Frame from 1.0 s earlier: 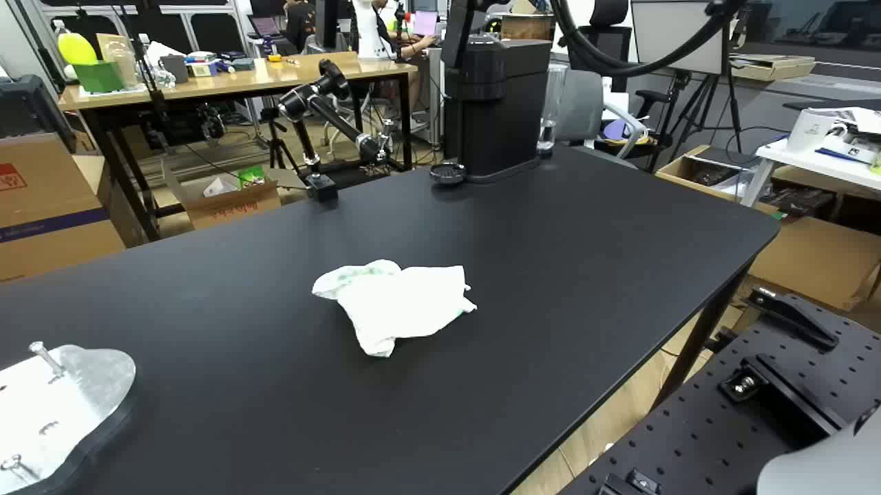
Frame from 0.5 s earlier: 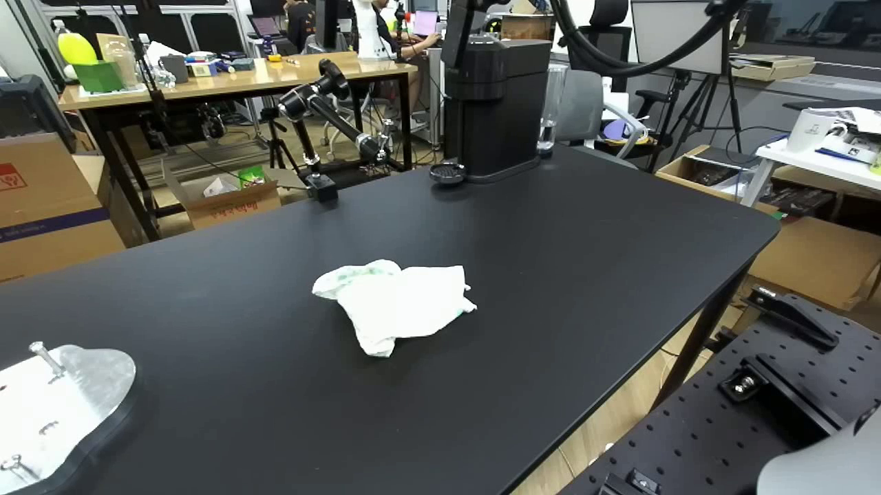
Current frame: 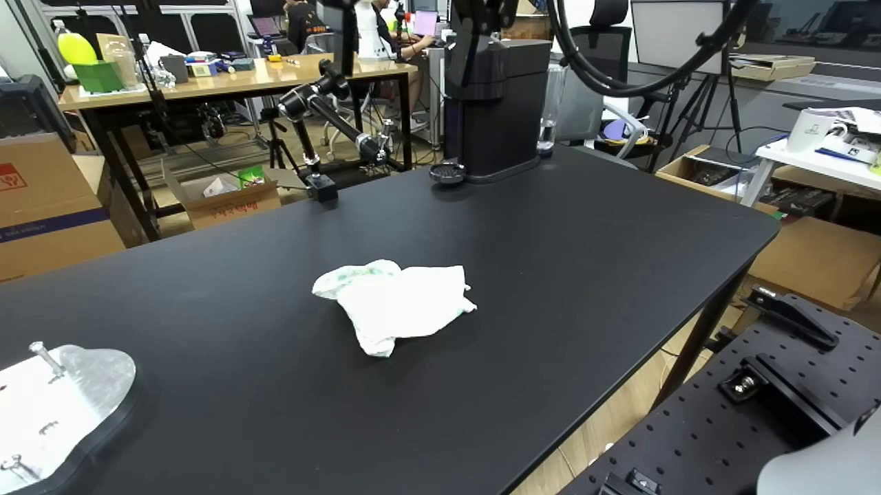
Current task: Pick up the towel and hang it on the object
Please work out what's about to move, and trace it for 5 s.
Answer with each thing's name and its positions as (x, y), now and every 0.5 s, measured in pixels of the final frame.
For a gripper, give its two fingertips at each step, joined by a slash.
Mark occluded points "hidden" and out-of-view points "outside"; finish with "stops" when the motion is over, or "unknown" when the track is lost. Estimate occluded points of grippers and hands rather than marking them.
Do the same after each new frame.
white towel with green pattern: (394, 302) (394, 302) (394, 302) (394, 302) (394, 302) (393, 303) (392, 303) (389, 294) (385, 256) (369, 185) (359, 125)
gripper: (452, 82)/(350, 74) (465, 160)/(399, 176) (458, 197)/(402, 216) (459, 210)/(411, 233) (454, 233)/(412, 258) (434, 258)/(397, 282) (411, 282)/(394, 292) (390, 276)/(389, 276) (367, 213)/(366, 213) (355, 111)/(353, 111) (351, 36)/(350, 36)

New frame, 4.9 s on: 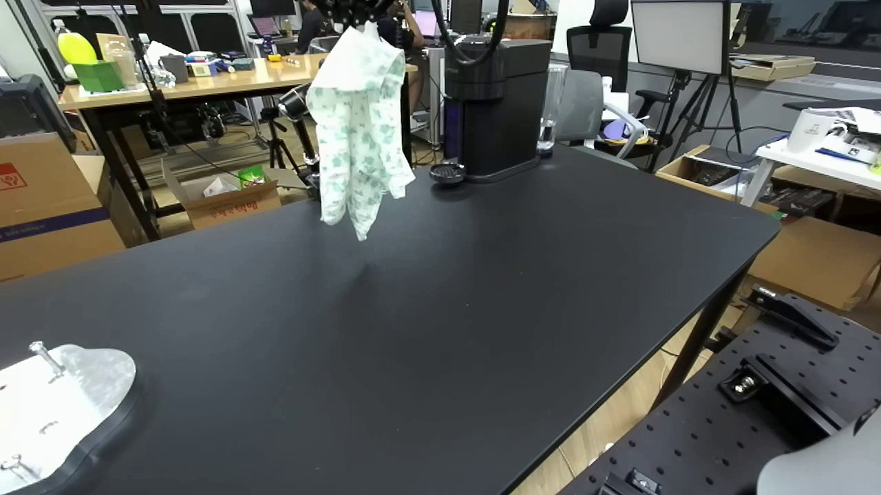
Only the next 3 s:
white towel with green pattern: (359, 125) (359, 124) (361, 136) (362, 145) (364, 150) (374, 159) (373, 159)
gripper: (347, 48)/(346, 48) (373, 47)/(372, 47) (397, 82)/(396, 82) (420, 105)/(419, 105) (441, 132)/(440, 132) (455, 141)/(430, 139) (460, 107)/(409, 104)

